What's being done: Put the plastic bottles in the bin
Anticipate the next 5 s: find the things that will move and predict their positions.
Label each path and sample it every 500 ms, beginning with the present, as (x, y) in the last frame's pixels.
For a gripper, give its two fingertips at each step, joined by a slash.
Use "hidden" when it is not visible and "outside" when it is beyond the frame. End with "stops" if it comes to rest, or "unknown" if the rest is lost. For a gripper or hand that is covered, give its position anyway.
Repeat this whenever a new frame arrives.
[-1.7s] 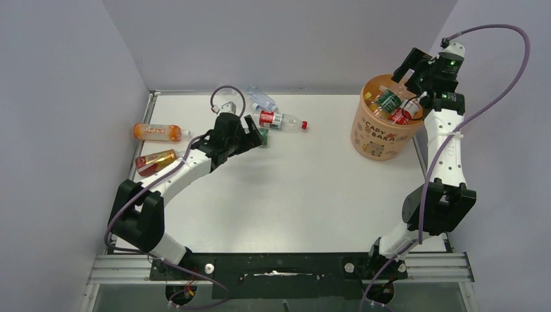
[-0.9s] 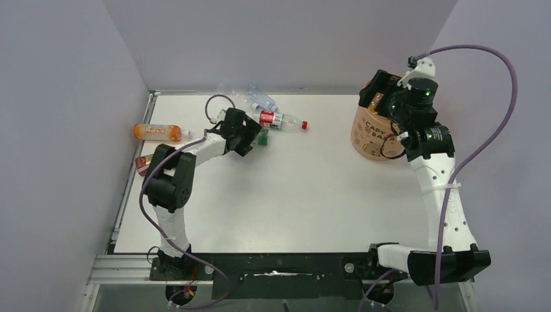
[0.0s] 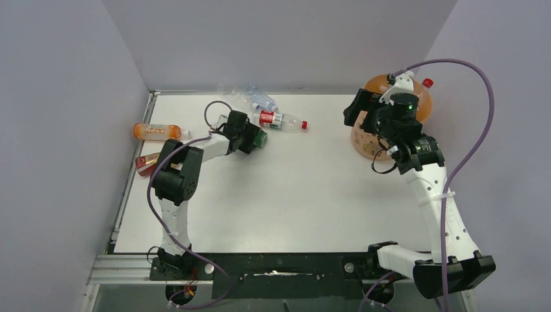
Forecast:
green-tinted plastic bottle: (244, 131) (256, 151) (278, 158) (296, 181) (311, 184) (325, 164) (338, 144) (359, 118) (381, 91) (384, 81) (386, 77)
robot's left gripper: (255, 144)/(260, 134) (262, 164)/(270, 157) (273, 173)/(285, 172) (286, 199)/(297, 204) (296, 207)/(306, 214) (305, 209)/(315, 217) (297, 197)/(316, 211) (280, 184)/(301, 196) (278, 197)/(298, 209) stops
robot's right gripper: (346, 111)/(372, 116) (340, 125)/(365, 129) (327, 158)/(349, 159) (318, 178)/(335, 178) (312, 172)/(327, 173) (309, 173)/(321, 173) (311, 162)/(322, 162) (362, 88)/(376, 92) (397, 61)/(411, 67) (392, 56)/(406, 62) (380, 66)/(402, 73)

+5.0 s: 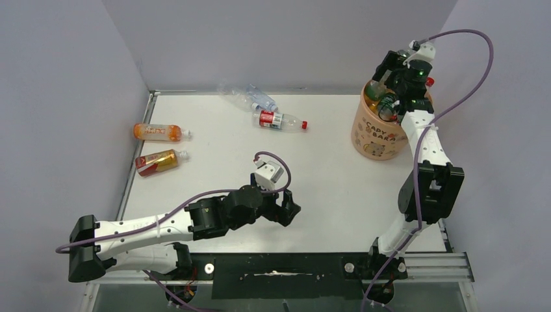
green-tinted plastic bottle: (386, 78) (370, 84) (355, 91) (349, 100) stops
orange capybara bin: (387, 118) (384, 122) (381, 126) (378, 131) stops
red-capped water bottle: (412, 105) (413, 102) (414, 99) (402, 106) (396, 106) stops
clear bottle with dark green label: (389, 104) (387, 110) (385, 115) (382, 121) (381, 124) (381, 124) (381, 124) hidden (381, 124) stops
robot's left gripper: (280, 195)/(299, 207) (281, 196)/(300, 207) (280, 199)/(299, 209) (280, 198)/(299, 208) (265, 181)/(286, 186) (265, 169)/(285, 170) (256, 134)/(276, 127) (266, 133)/(279, 120) (272, 127)/(281, 111) (273, 131)/(280, 116) (274, 128)/(276, 121)
robot's right gripper: (379, 68)/(402, 76) (397, 56)/(420, 66) (374, 94)/(388, 100) (376, 87)/(397, 95) (380, 107)/(398, 115) (377, 110)/(400, 119) (372, 105)/(398, 113) (350, 119)/(376, 123) (336, 147)/(359, 148) (330, 149)/(353, 148) (327, 150)/(349, 149)

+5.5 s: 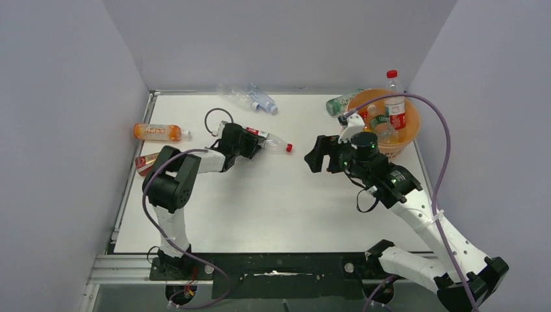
clear bottle with red label: (265, 140) (268, 130) (297, 92) (343, 86) (368, 87) (373, 90) (379, 93) stops
robot's left gripper: (260, 146)/(263, 139) (261, 137)/(266, 132) (291, 101)/(297, 98) (345, 90)/(353, 91) (359, 101)/(368, 105) (351, 116)/(369, 130) (336, 107)/(356, 119) (298, 122)/(321, 130) (250, 145)/(273, 147) (204, 139)/(226, 130) (172, 159)/(182, 139)
robot's right gripper: (306, 157)/(328, 154) (309, 146)/(333, 144) (360, 126)/(388, 133) (380, 125)/(407, 137) (385, 130)/(412, 143) (385, 133)/(412, 145) (384, 133)/(411, 145) (374, 141)/(402, 151) (350, 161)/(375, 166) (319, 156)/(344, 157) (305, 164)/(328, 160)

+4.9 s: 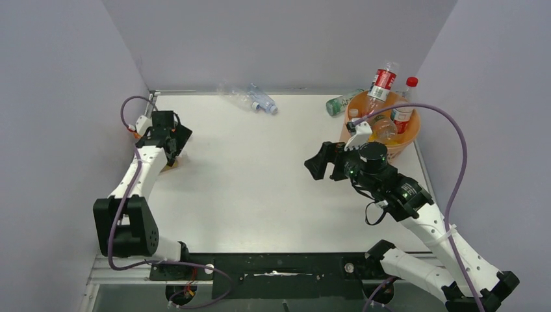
red and gold labelled bottle: (160, 161) (160, 161) (172, 161) (197, 149) (252, 115) (312, 96) (345, 95) (359, 98) (363, 103) (361, 108) (360, 109)
robot's left gripper: (174, 156)/(185, 137) (159, 172)/(161, 151) (168, 168)/(169, 153) (196, 163)/(201, 151) (254, 114)/(265, 106) (311, 101)/(324, 98) (342, 95)/(355, 96) (356, 99)/(370, 102) (355, 106)/(372, 110) (351, 104)/(370, 112) (351, 101)/(371, 111)
robot's right gripper: (306, 162)/(329, 159) (295, 168)/(316, 163) (290, 168)/(311, 164) (294, 169)/(315, 165) (324, 143)/(350, 144) (355, 127)/(382, 134) (360, 129)/(386, 133) (362, 132)/(387, 136) (360, 134)/(385, 136) (357, 133)/(382, 135) (353, 131)/(378, 133)

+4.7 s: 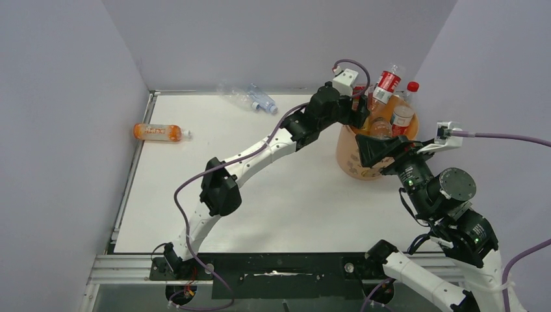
orange drink bottle: (161, 132) (161, 132) (161, 132) (161, 132) (161, 132) (161, 132) (161, 133) (167, 138) (196, 135) (236, 126) (270, 132)
robot's left gripper: (348, 102)/(368, 111) (346, 108)/(365, 118) (299, 109)/(320, 116) (232, 107)/(251, 101) (171, 125)/(182, 107) (164, 146)/(168, 127) (165, 144)/(168, 126) (173, 147)/(175, 133) (202, 149)/(208, 137) (234, 138)/(246, 130) (265, 149)/(278, 145)
robot's right gripper: (356, 133)/(381, 135) (353, 131)/(378, 133) (331, 148)/(353, 144) (315, 159)/(335, 151) (304, 161)/(323, 153) (297, 165)/(315, 157) (294, 170)/(311, 163) (290, 172)/(307, 164) (287, 175)/(304, 167) (287, 177)/(304, 168) (292, 180)/(309, 173)

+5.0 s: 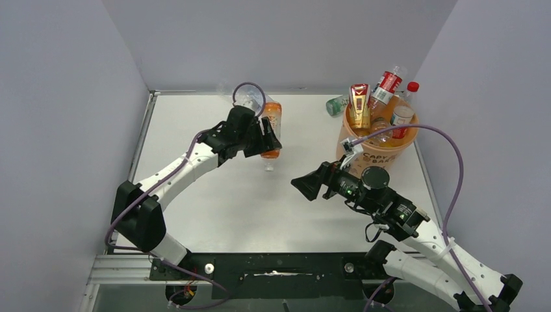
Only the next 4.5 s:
orange drink bottle: (271, 134) (274, 142) (274, 144) (276, 150) (281, 154) (287, 160) (293, 165) (298, 171) (304, 177) (309, 180)
robot's left gripper: (266, 150)/(279, 146) (267, 158)/(281, 156) (267, 160)/(281, 159) (269, 165)/(283, 164) (276, 170)/(288, 170) (281, 173)/(291, 175) (288, 180)/(297, 183) (293, 182)/(302, 187) (299, 192)/(306, 196) (302, 192)/(311, 200)
robot's right gripper: (292, 180)/(309, 174) (293, 185)/(309, 181) (288, 187)/(304, 183) (288, 187)/(304, 182) (289, 170)/(306, 168) (305, 141)/(325, 144) (297, 139)/(316, 141) (295, 144)/(312, 145) (301, 156)/(314, 157) (309, 160)/(323, 160)

